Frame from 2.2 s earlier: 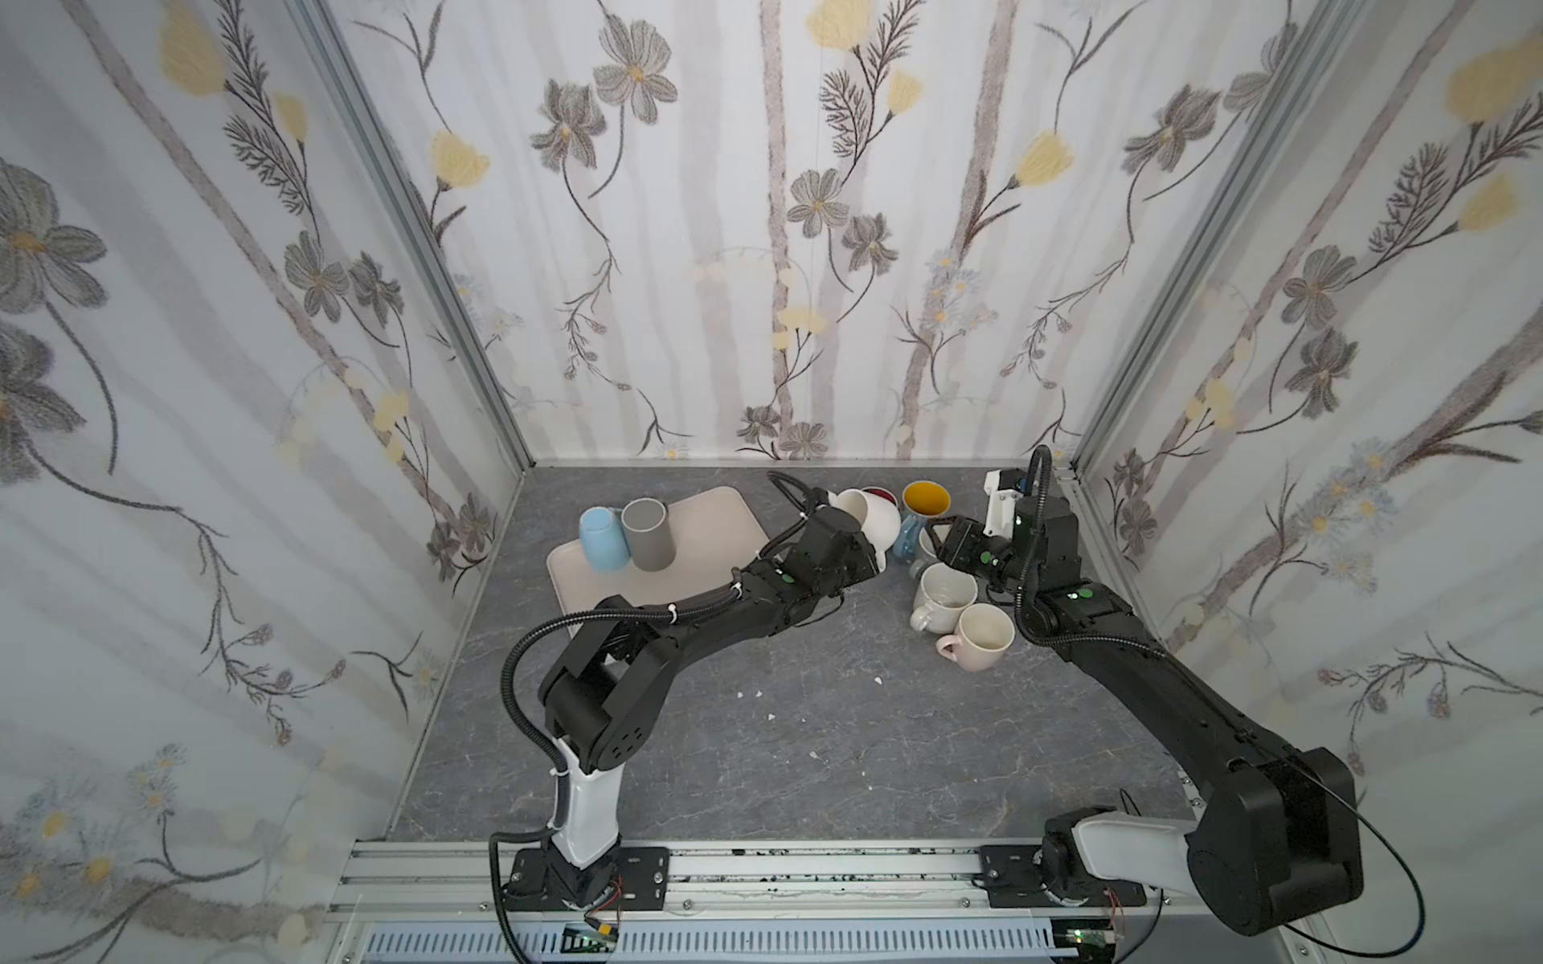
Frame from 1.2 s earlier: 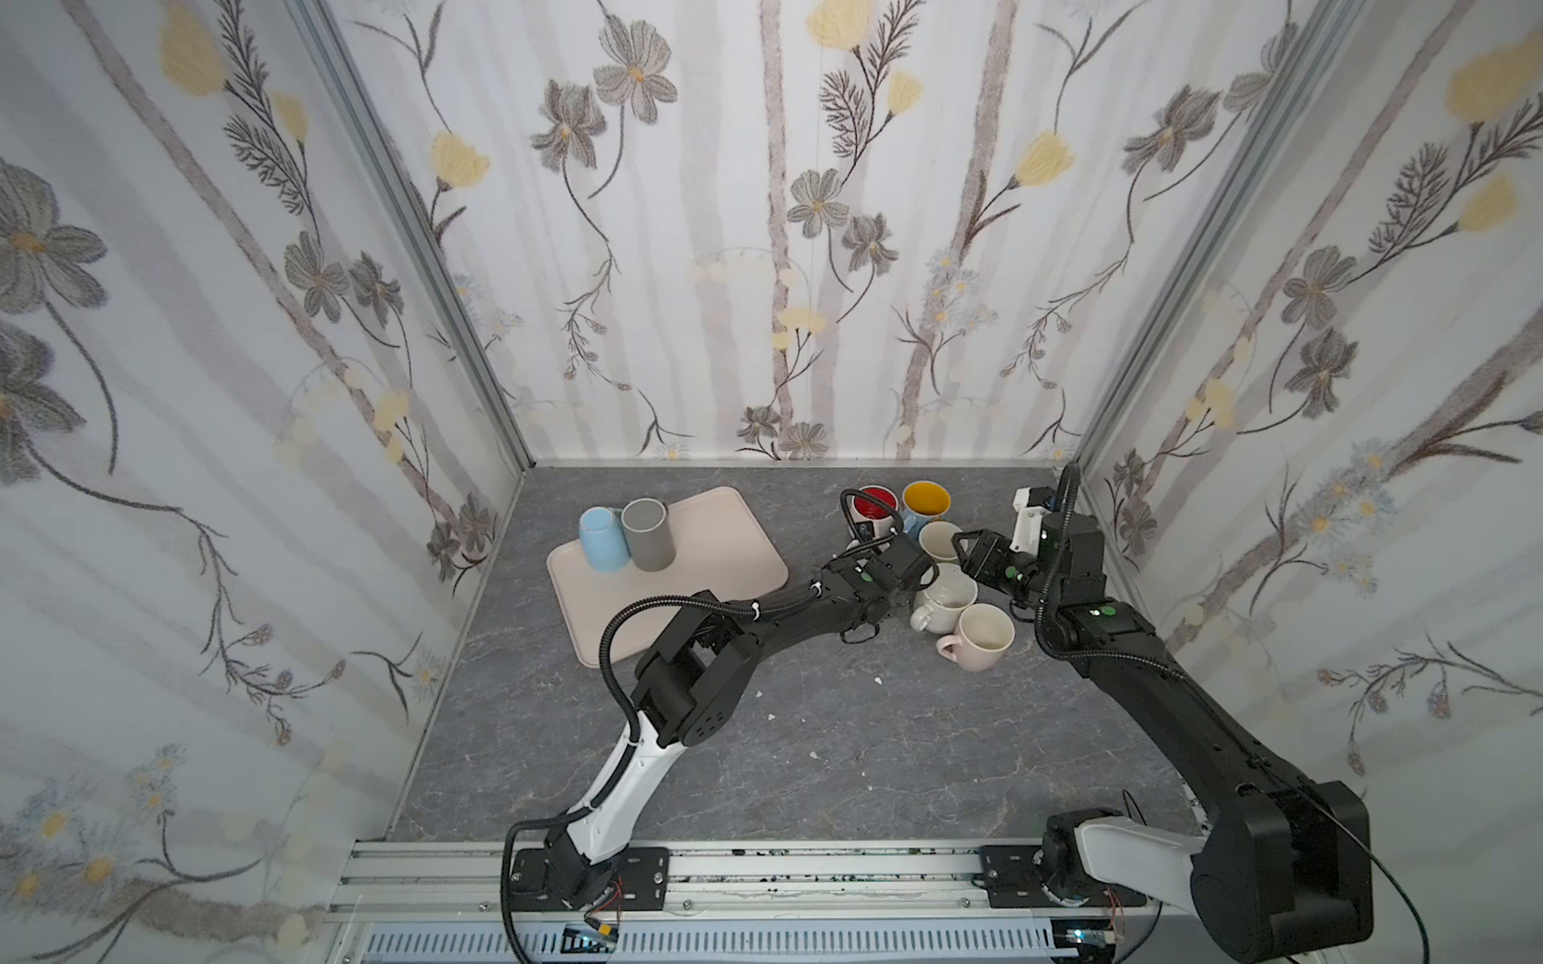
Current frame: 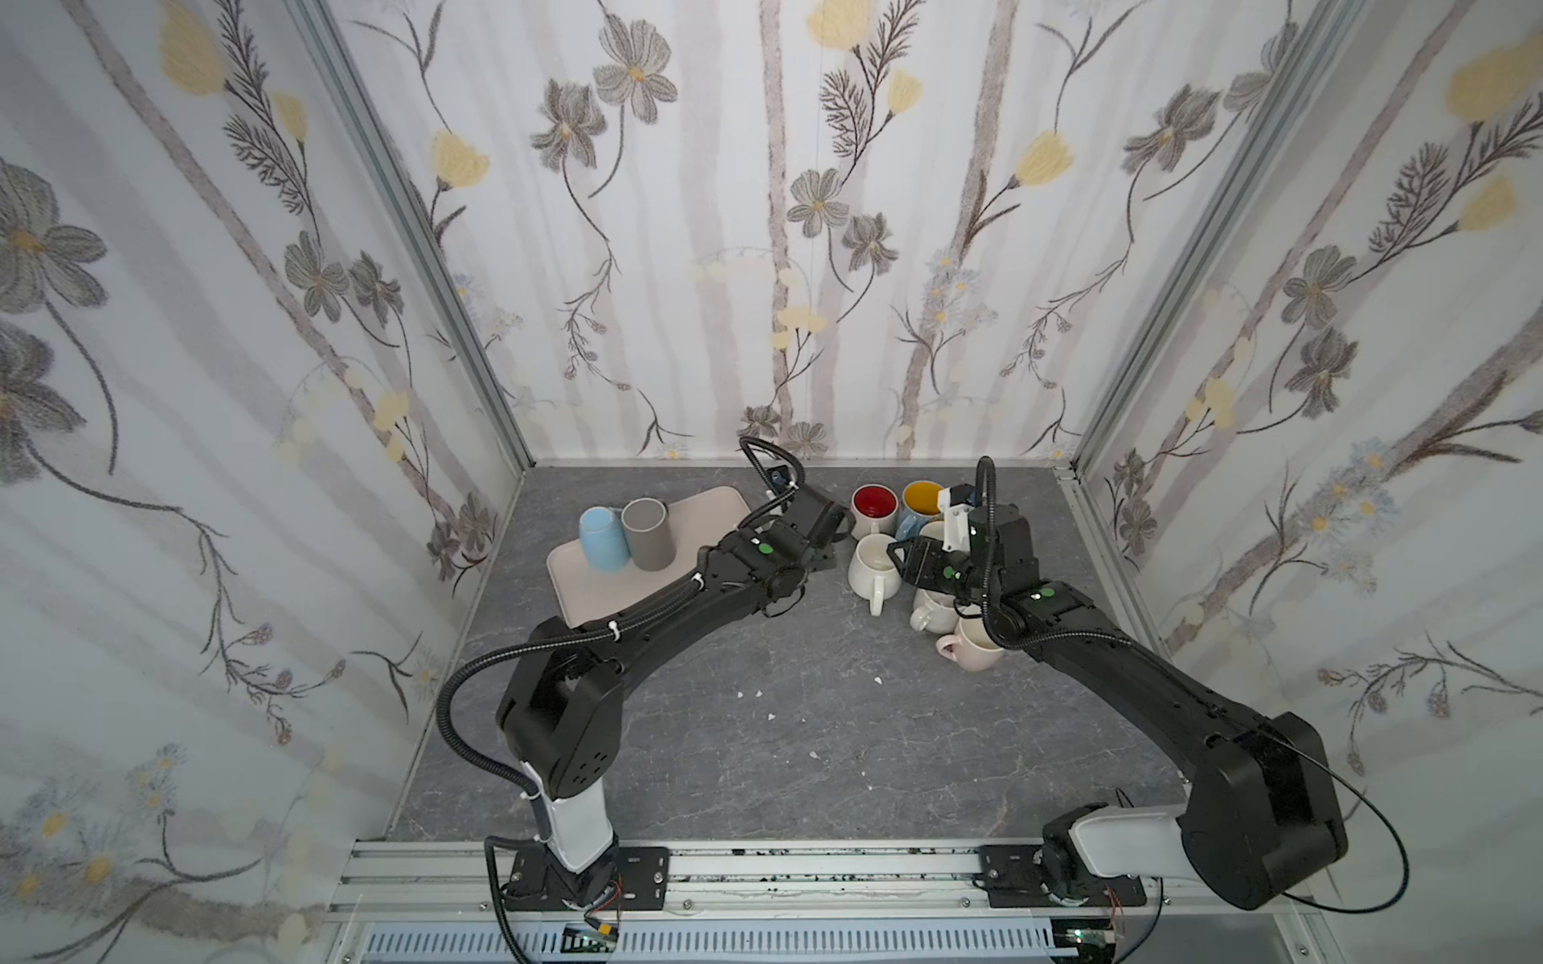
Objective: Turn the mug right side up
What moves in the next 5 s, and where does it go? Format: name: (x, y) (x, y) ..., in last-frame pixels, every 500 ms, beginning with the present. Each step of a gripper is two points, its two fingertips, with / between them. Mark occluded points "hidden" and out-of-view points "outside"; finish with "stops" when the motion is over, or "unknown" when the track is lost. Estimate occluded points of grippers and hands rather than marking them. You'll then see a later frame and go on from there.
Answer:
gray mug: (649, 533) hidden (649, 533) (652, 534) (672, 539) (703, 551) (722, 564) (726, 572) (718, 575) (710, 575) (706, 571)
left gripper: (851, 523)/(839, 537) (697, 511)/(687, 523) (663, 486)/(654, 500) (665, 495)/(655, 508) (683, 497)/(675, 511) (718, 500)/(712, 513) (747, 509)/(742, 521) (758, 521)/(753, 529) (731, 531)/(727, 545) (699, 545)/(696, 564) (685, 569)/(683, 590)
right gripper: (887, 547)/(899, 569) (815, 547)/(825, 566) (800, 550)/(809, 569) (797, 553)/(806, 571) (794, 556)/(804, 573) (791, 542)/(801, 559) (777, 524)/(787, 539) (755, 538)/(764, 550) (749, 553)/(759, 568) (744, 566)/(756, 583) (726, 577)/(738, 592)

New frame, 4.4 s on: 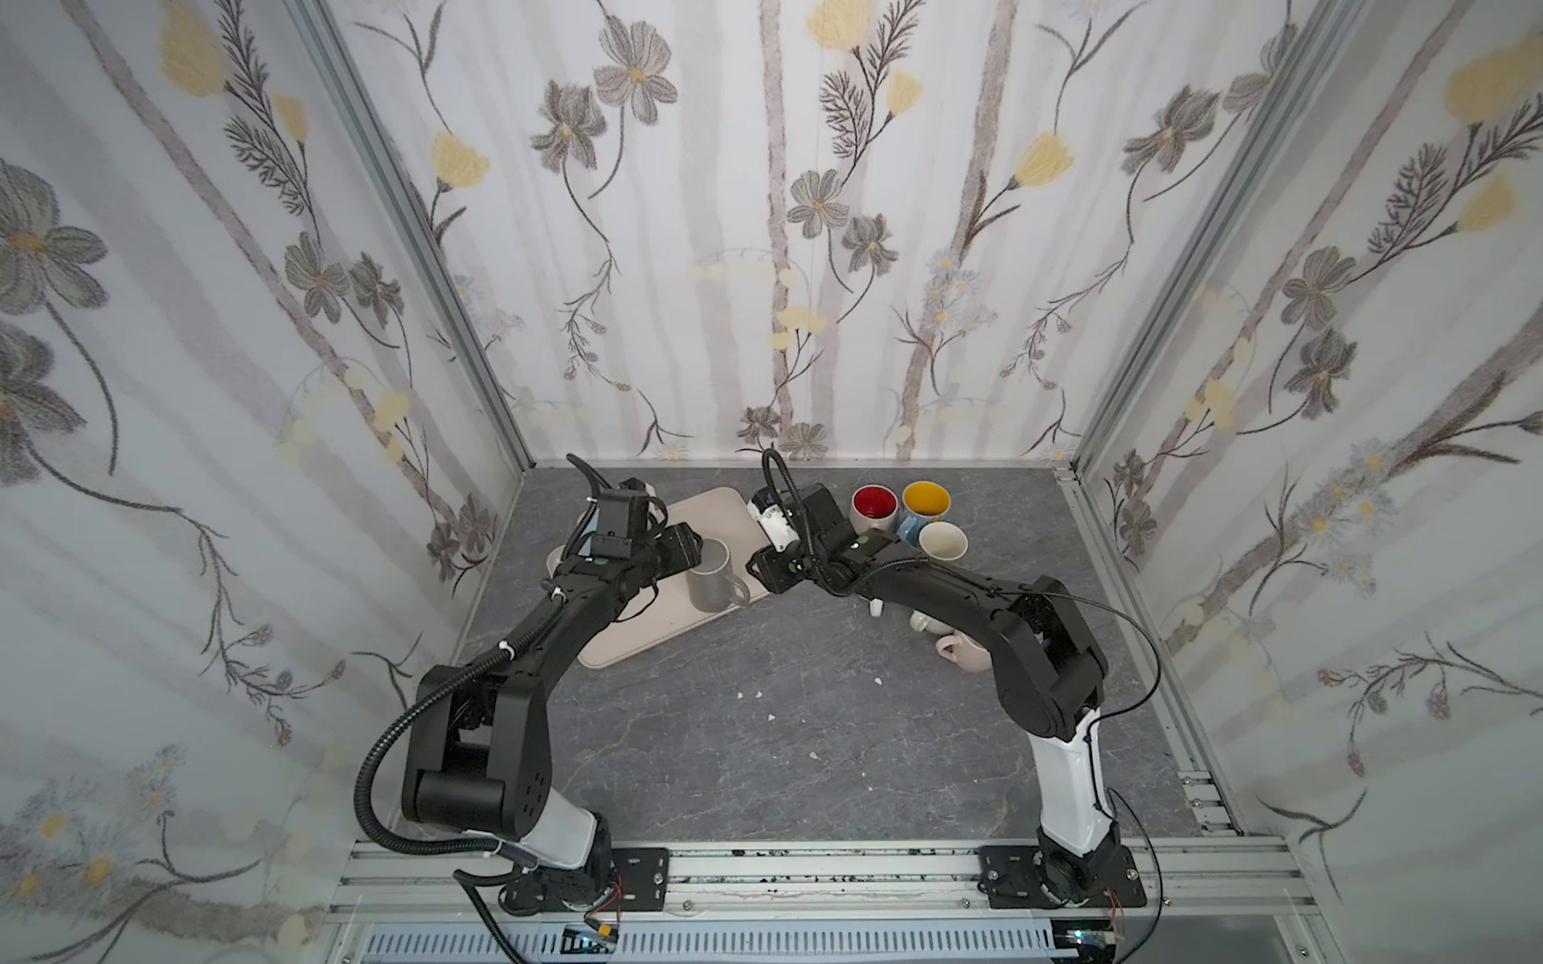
gray mug: (711, 576) (707, 571) (709, 566) (728, 504) (733, 497) (731, 497) (734, 500) (744, 530) (758, 573) (788, 591) (834, 616)
left gripper: (702, 540)/(699, 559) (688, 564)/(686, 585) (678, 590)/(675, 612) (694, 593)/(682, 622) (713, 562)/(701, 596) (725, 536)/(716, 567) (740, 532)/(732, 553) (757, 540)/(749, 556) (777, 552)/(770, 567) (819, 579)/(810, 594) (873, 622)/(864, 635)
right gripper: (747, 564)/(759, 581) (729, 574)/(741, 590) (721, 581)/(733, 595) (745, 525)/(752, 540) (743, 524)/(752, 536) (738, 526)/(749, 538) (744, 528)/(756, 541) (770, 529)/(786, 547) (806, 533)/(825, 557) (845, 545)/(862, 570) (880, 563)/(896, 588)

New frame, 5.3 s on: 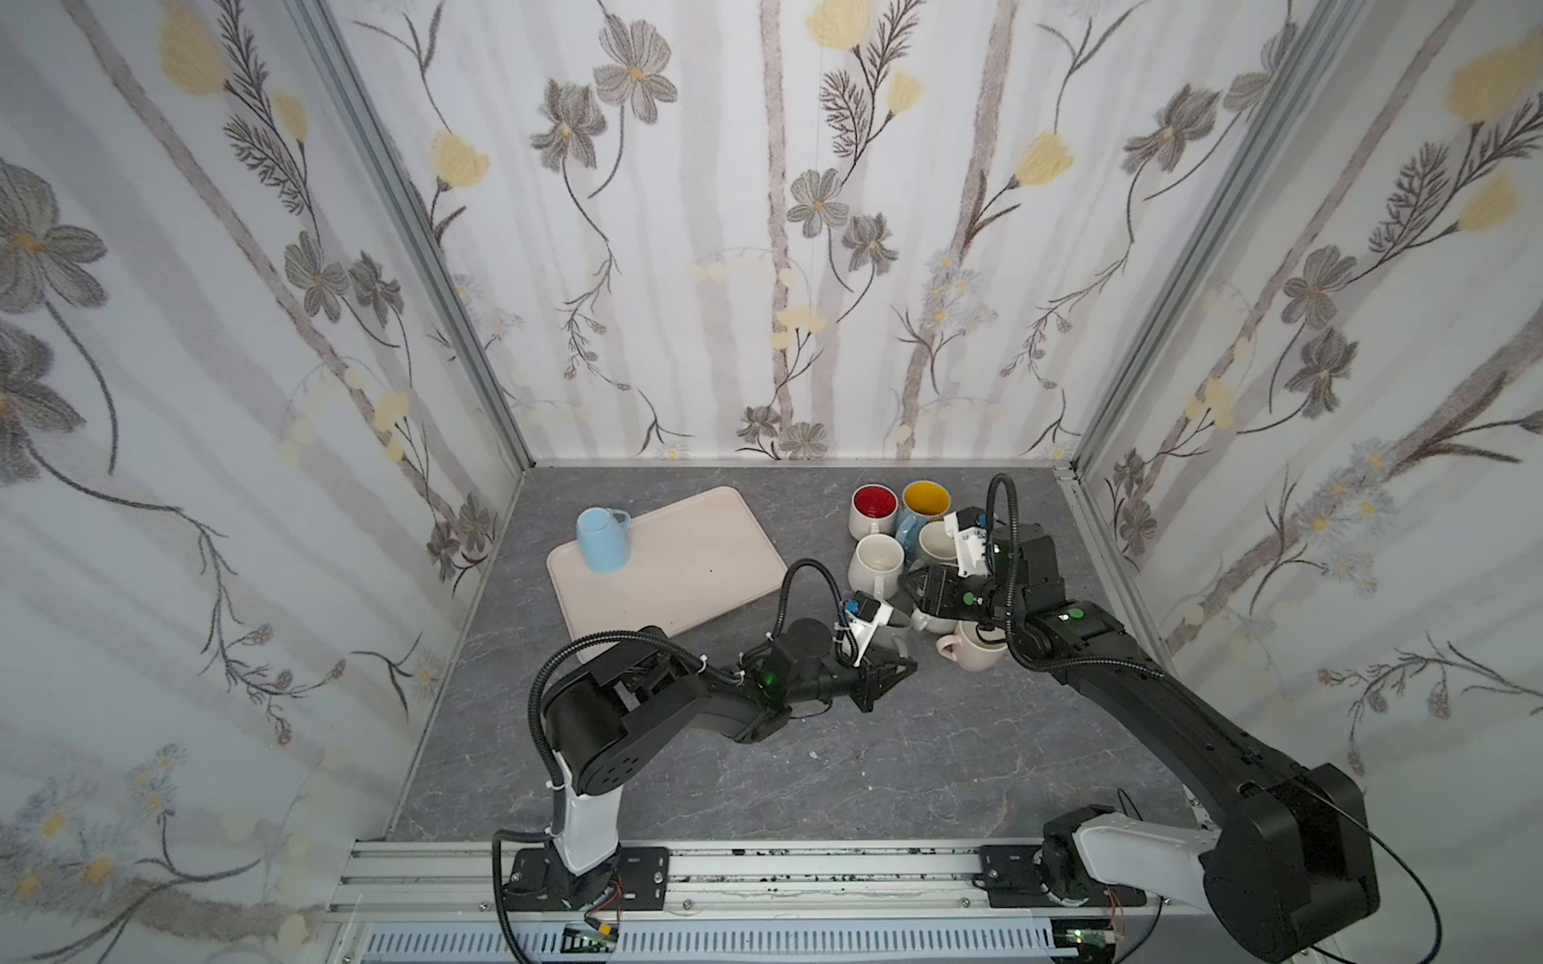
light blue mug: (603, 537) (603, 537) (603, 537) (603, 537) (603, 537) (603, 537) (603, 537) (609, 538) (620, 540) (691, 554) (718, 566)
left gripper: (916, 663)/(909, 672) (926, 665)/(919, 675) (907, 675)/(902, 689) (887, 680)/(875, 694) (890, 648)/(878, 668) (849, 623)/(839, 646) (672, 546)/(678, 574) (612, 508)/(620, 533) (622, 490)/(626, 507) (702, 510)/(701, 522) (740, 525)/(736, 537)
right gripper: (899, 581)/(914, 602) (911, 593)/(923, 617) (914, 602)/(926, 627) (894, 656)/(909, 675) (894, 641)/(907, 660) (889, 614)/(900, 638) (797, 608)/(813, 630) (767, 601)/(783, 621) (773, 582)/(788, 600) (765, 552)/(777, 568) (738, 514)/(746, 526)

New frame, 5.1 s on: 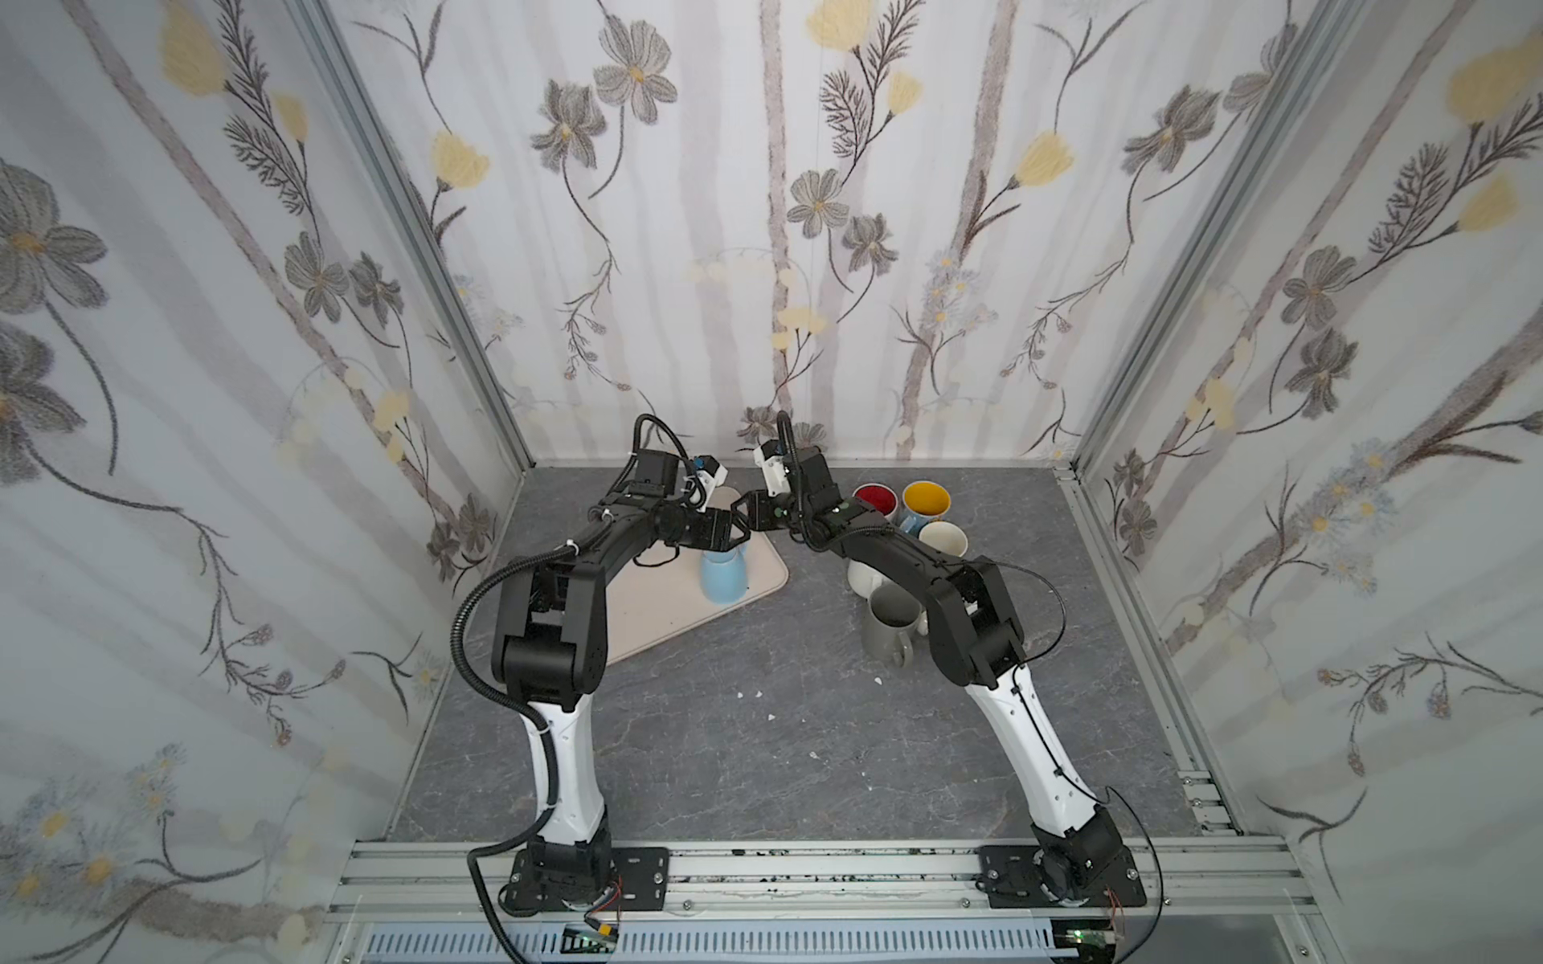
light blue mug: (723, 569) (718, 574) (710, 577) (697, 572) (685, 563) (684, 562) (682, 564) (682, 573) stops
left gripper: (747, 528)/(743, 540) (725, 554)/(719, 573) (723, 583)/(716, 603) (709, 578)/(703, 597) (682, 549)/(677, 567) (674, 522)/(671, 538) (685, 509)/(680, 524) (674, 526)/(670, 542) (663, 542)/(661, 559) (667, 569)/(662, 588) (680, 552)/(675, 571)
right gripper: (733, 506)/(740, 518) (716, 522)/(726, 535) (718, 542)/(730, 557) (722, 558)/(735, 572) (718, 555)/(732, 567) (705, 510)/(719, 524) (700, 521)/(715, 535) (704, 545)/(719, 556) (709, 569)/(723, 578) (701, 566)/(716, 575) (682, 530)/(697, 542)

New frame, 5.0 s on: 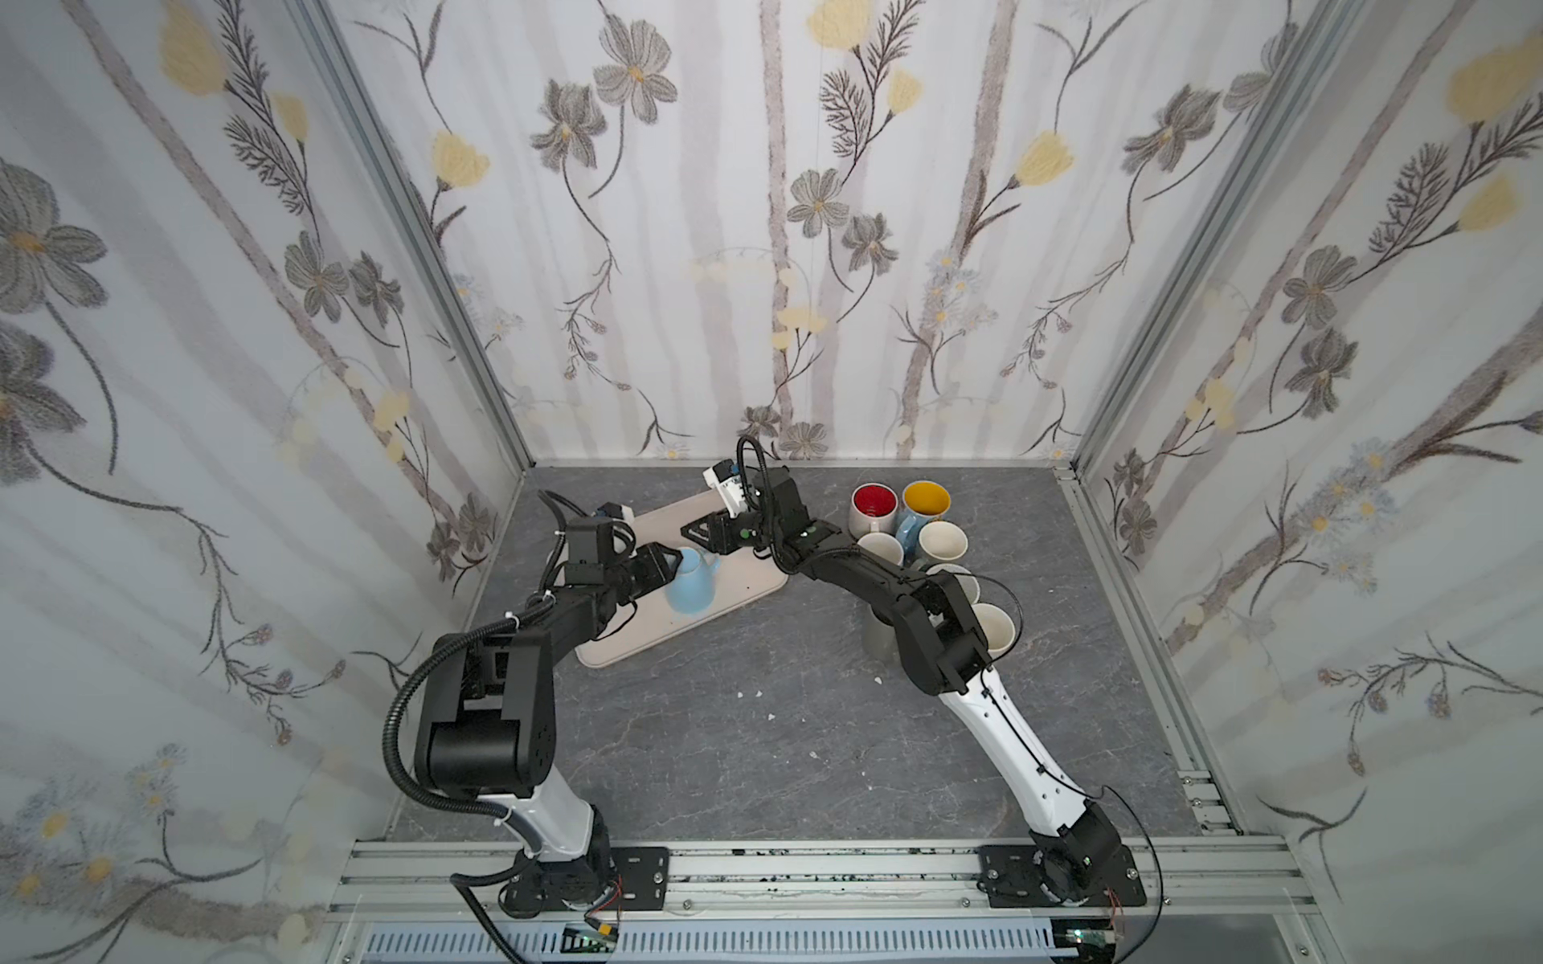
light blue mug: (690, 581) (691, 567) (692, 556) (694, 554) (689, 551) (677, 551) (676, 552) (678, 551) (681, 548) (694, 534) (718, 496)
left gripper: (680, 552)/(675, 571) (688, 533)/(682, 551) (692, 522)/(685, 540) (683, 541)/(678, 560) (685, 548)/(679, 568) (667, 551)/(663, 570) (649, 564)/(646, 584) (639, 579)/(637, 601) (646, 586)/(642, 608) (677, 600)/(667, 629) (702, 564)/(688, 598)
right gripper: (682, 530)/(697, 542) (700, 550)/(714, 562) (718, 557)/(732, 569) (735, 519)/(747, 531) (717, 535)/(729, 548) (696, 562)/(709, 576) (686, 566)/(701, 582) (686, 564)/(700, 583) (692, 565)/(703, 582) (708, 553)/(718, 570) (731, 516)/(743, 530)

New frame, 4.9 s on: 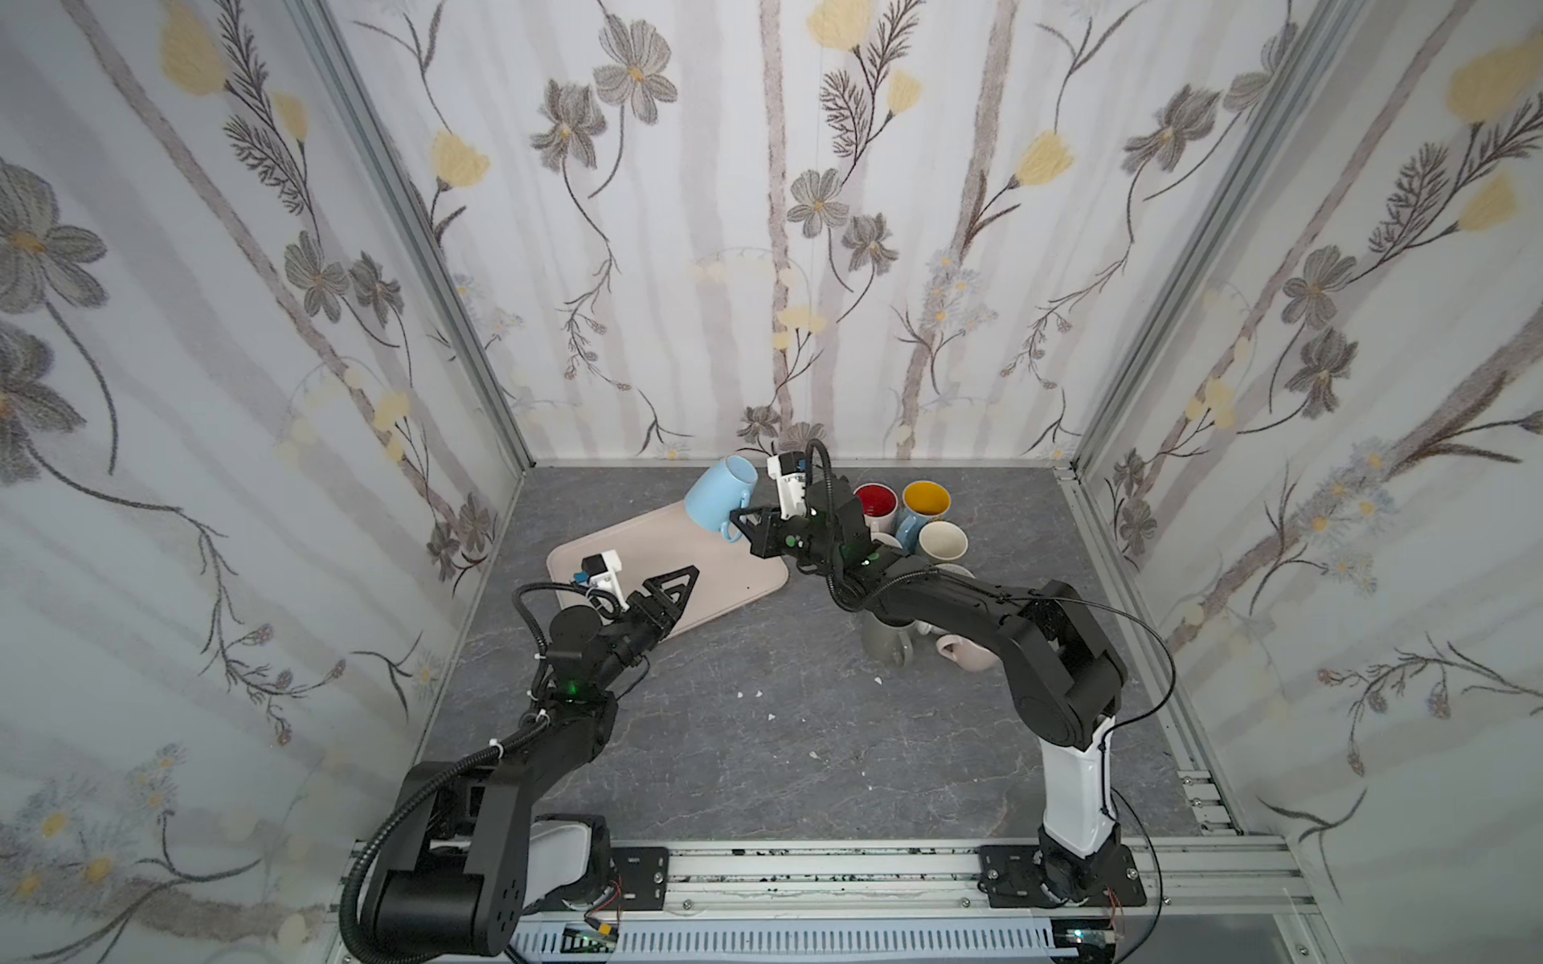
light blue mug: (718, 496) (718, 494) (721, 496) (741, 504) (761, 513) (815, 552) (891, 612) (962, 668) hidden hidden (943, 668)
left gripper: (697, 569)/(682, 602) (721, 547)/(711, 581) (733, 530)/(723, 557) (752, 538)/(741, 563) (771, 546)/(759, 569) (826, 581)/(814, 600) (905, 633)/(892, 649) (978, 683)/(964, 695) (969, 689)/(952, 704) (961, 686)/(942, 703) (955, 668)/(928, 692)
right gripper: (730, 516)/(743, 530) (733, 516)/(745, 530) (738, 521)/(755, 540) (783, 518)/(801, 543) (828, 515)/(847, 546) (879, 520)/(896, 552) (933, 530)/(946, 559) (984, 540)/(993, 567) (983, 545)/(993, 572) (982, 552)/(992, 579) (998, 554)/(1003, 583)

